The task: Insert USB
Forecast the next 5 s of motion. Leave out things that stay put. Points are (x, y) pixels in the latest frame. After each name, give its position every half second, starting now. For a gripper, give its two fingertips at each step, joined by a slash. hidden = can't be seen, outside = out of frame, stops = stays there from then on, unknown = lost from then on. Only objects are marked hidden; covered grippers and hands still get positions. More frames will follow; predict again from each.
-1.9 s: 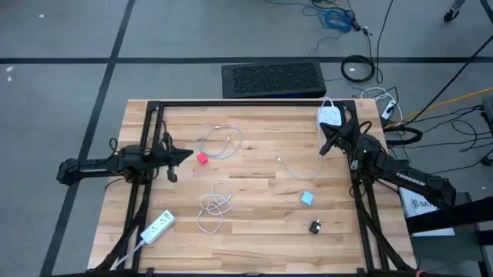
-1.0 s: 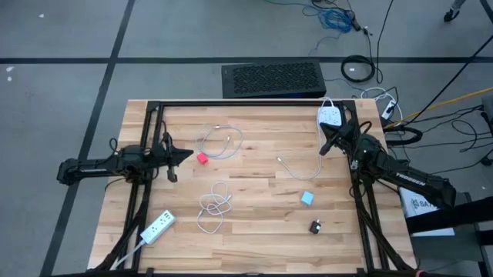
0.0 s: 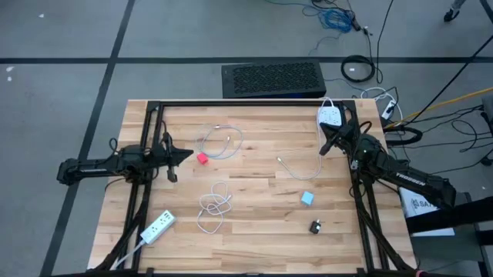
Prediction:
robot's left gripper: (195, 153)/(195, 153) (184, 144)/(184, 144) (209, 146)/(210, 152) (205, 155)/(204, 161) (202, 156)/(199, 161) (203, 154)/(200, 159) (216, 157)/(213, 162) (213, 155)/(207, 162) (212, 152)/(205, 160) (214, 159)/(208, 166) (226, 160)/(223, 166)

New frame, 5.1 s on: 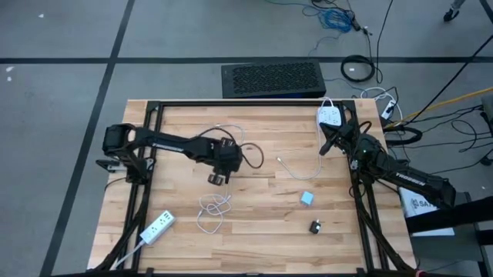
red charger cube: hidden (253, 159) (254, 151) (255, 149) (256, 146) stops
robot's left gripper: (233, 160)/(231, 167) (258, 155)/(258, 163) (258, 148)/(259, 156) (259, 147)/(260, 155) (260, 142)/(261, 150) stops
robot's right gripper: (320, 124)/(320, 124) (320, 124)/(320, 124) (321, 120)/(321, 120) (317, 126)/(317, 126) (298, 142)/(299, 135) (263, 145)/(264, 136) (261, 148)/(263, 138) (261, 156)/(263, 144) (258, 155)/(260, 141) (254, 154)/(256, 140) (253, 148)/(254, 142)

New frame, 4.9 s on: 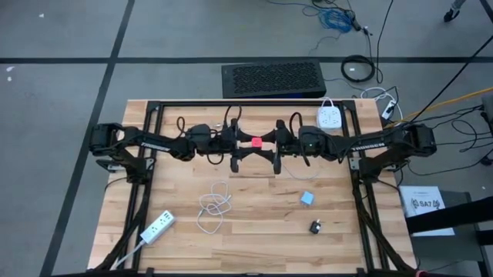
red charger cube: (257, 142) (257, 143) (260, 141) (264, 145) (268, 149) (269, 151) (270, 154) (270, 155) (269, 156) (261, 159) (250, 160)
long white power strip: (158, 227) (158, 227) (158, 227) (158, 227) (158, 227) (169, 223) (191, 208) (216, 189) (224, 187) (216, 194) (216, 194)
tangled white cable: (214, 207) (214, 207) (214, 207) (214, 207) (214, 207) (214, 207) (223, 204) (241, 198) (249, 195) stops
robot's left gripper: (261, 142)/(261, 150) (261, 141)/(261, 152) (248, 141)/(248, 153) (210, 184)/(210, 184) (170, 214)/(170, 214) (165, 219)/(165, 219) (205, 197)/(205, 197) (231, 180)/(231, 180) (240, 163)/(240, 163) (238, 157)/(238, 157) (244, 156)/(245, 165)
robot's right gripper: (253, 148)/(254, 140) (253, 148)/(254, 142) (259, 147)/(260, 140) (267, 150)/(268, 144) (267, 155)/(268, 149) (267, 159)/(268, 153) (268, 160)/(268, 154) (270, 162)/(270, 156) (269, 162)/(270, 155) (257, 166)/(257, 159) (246, 168)/(246, 161)

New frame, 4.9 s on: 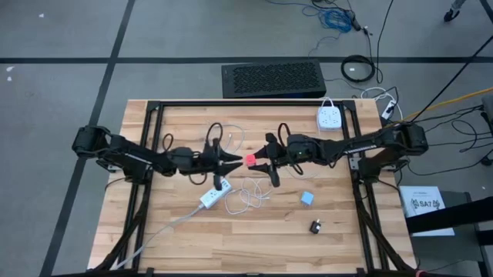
red charger cube: (250, 160) (247, 160) (247, 161) (247, 161) (245, 162) (236, 170) (225, 184) (214, 193) stops
robot's left gripper: (243, 157)/(244, 164) (243, 153)/(245, 164) (250, 157)/(251, 168) (251, 158)/(252, 166) (250, 160)/(251, 168) (236, 168)/(238, 177) (225, 181)/(230, 188) (215, 193)/(219, 200) (210, 189)/(215, 195) stops
robot's right gripper: (248, 167)/(247, 161) (246, 167)/(246, 161) (246, 168)/(246, 161) (246, 168)/(246, 161) (246, 169)/(245, 160) (252, 161)/(252, 150) (251, 171)/(252, 161) stops

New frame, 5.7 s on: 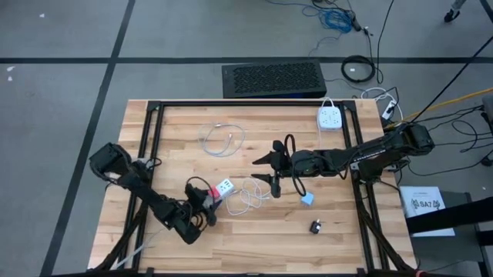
robot's left gripper: (214, 191)/(222, 202) (215, 186)/(221, 197) (221, 197)/(221, 197) stops
robot's right gripper: (251, 174)/(252, 163) (251, 175)/(252, 163) (253, 171)/(253, 168) (254, 170)/(254, 170) (271, 184)/(271, 179) (316, 218)/(313, 210) (319, 226)/(310, 216) (319, 232)/(309, 225) (315, 232)/(307, 224) (314, 231)/(310, 221) (298, 229)/(295, 224)

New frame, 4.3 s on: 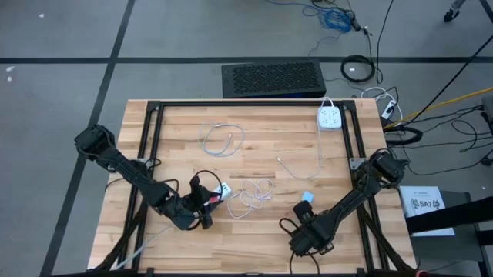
robot's left gripper: (222, 194)/(224, 200) (222, 194)/(224, 200) (222, 198)/(222, 199) (216, 200)/(216, 201) stops
robot's right gripper: (314, 232)/(308, 222) (313, 229)/(310, 222) (269, 214)/(267, 208) (230, 198)/(228, 192) (220, 197)/(218, 191) (215, 192)/(213, 187) stops

